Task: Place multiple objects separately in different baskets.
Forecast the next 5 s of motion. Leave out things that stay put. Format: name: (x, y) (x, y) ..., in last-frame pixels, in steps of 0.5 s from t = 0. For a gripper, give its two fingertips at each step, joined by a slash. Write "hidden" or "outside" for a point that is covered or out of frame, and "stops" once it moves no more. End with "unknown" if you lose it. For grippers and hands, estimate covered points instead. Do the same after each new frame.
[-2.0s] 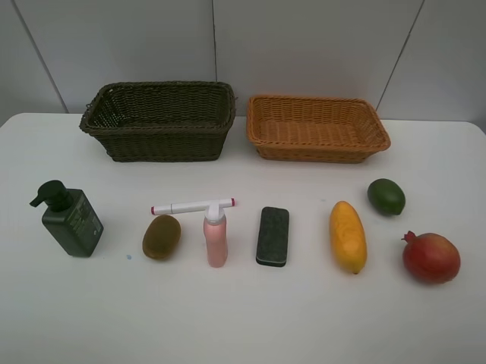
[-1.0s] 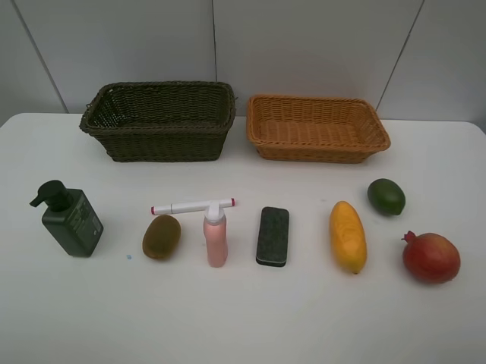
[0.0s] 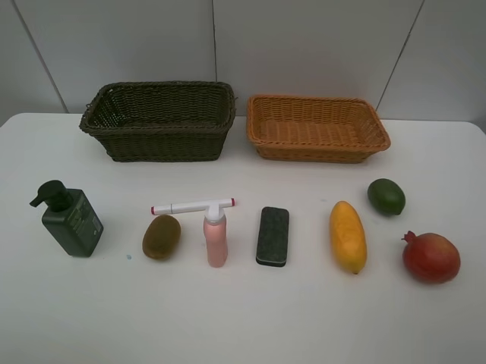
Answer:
red pomegranate: (431, 258) (431, 258) (431, 258) (431, 258) (431, 258) (431, 258) (431, 258) (430, 254) (429, 250) (426, 225) (420, 146)
black robot gripper: outside (473, 199)/(484, 199) (443, 218)/(484, 217) (420, 229)/(477, 227) (413, 243)/(467, 243) (408, 253)/(463, 251) (403, 263)/(458, 260) (401, 261)/(456, 258) (399, 256)/(455, 254) (397, 230)/(452, 229) (392, 151)/(446, 150)

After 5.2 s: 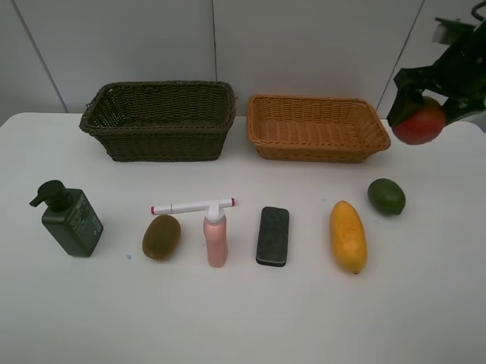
red pomegranate: (418, 121) (389, 90) (365, 111) (352, 108) (352, 108) (339, 110) (326, 113) (315, 115) stops
black robot gripper: (391, 125)/(443, 124) (367, 93)/(410, 94) (347, 114)/(381, 115) (333, 110)/(369, 109) (333, 110)/(368, 109) (328, 109)/(363, 109) (324, 108)/(359, 109) (320, 107)/(355, 109) (322, 106)/(358, 107) (338, 104)/(377, 103) (351, 147)/(395, 146)

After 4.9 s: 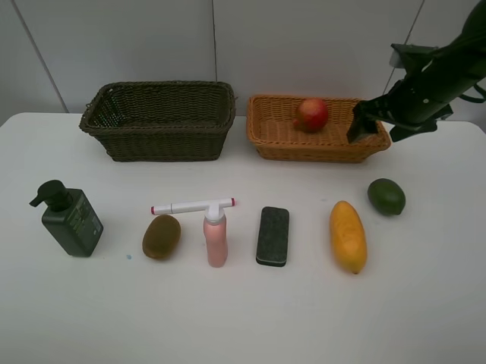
dark green lime: (387, 196) (387, 196) (386, 197) (385, 197) (383, 198) (382, 199) (383, 197) (388, 177) (382, 143) (363, 115) (350, 117)
black robot gripper: (350, 142)/(393, 141) (359, 174)/(405, 171) (360, 192)/(403, 190) (361, 200)/(401, 197) (361, 206)/(398, 203) (361, 206)/(397, 203) (361, 205)/(398, 202) (366, 185)/(404, 182) (361, 150)/(398, 148) (343, 119)/(378, 118) (331, 119)/(364, 119)

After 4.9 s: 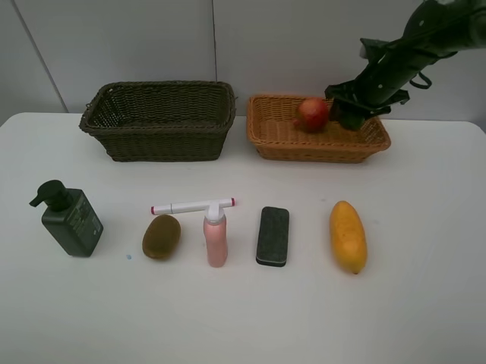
dark green lime: (350, 116) (348, 124) (353, 130) (358, 133) stops
black robot gripper: (332, 119)/(364, 119) (328, 118)/(364, 118) (328, 118)/(365, 118) (335, 124)/(374, 124) (335, 154)/(381, 153) (324, 206)/(375, 199) (321, 234)/(372, 230) (316, 250)/(368, 247) (320, 251)/(366, 245) stops

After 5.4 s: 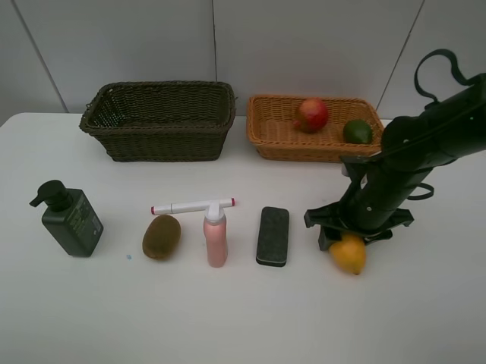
yellow mango: (346, 238) (344, 222) (338, 184) (335, 125) (352, 99) (338, 100) (334, 110) (333, 111) (334, 118) stops
black robot gripper: (323, 249)/(365, 244) (320, 236)/(363, 230) (314, 199)/(358, 192) (312, 136)/(354, 128) (330, 108)/(370, 106) (320, 107)/(355, 107) (318, 116)/(350, 116) (317, 117)/(350, 117) (314, 117)/(352, 116) (315, 113)/(356, 111) (312, 106)/(357, 102)

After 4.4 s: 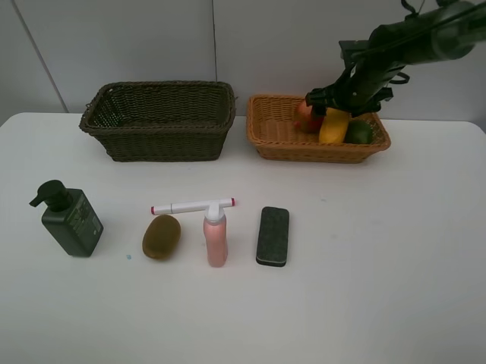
black whiteboard eraser: (273, 237) (273, 237) (273, 237) (273, 237) (273, 237) (273, 237) (273, 237) (273, 237) (278, 237) (287, 238) (289, 238)
black robot gripper: (314, 117)/(353, 116) (319, 102)/(363, 99) (289, 118)/(338, 115) (272, 162)/(322, 162) (255, 207)/(305, 209) (249, 227)/(300, 229) (248, 233)/(298, 234) (251, 233)/(301, 232) (259, 234)/(303, 232) (271, 236)/(306, 233) (273, 237)/(306, 234)

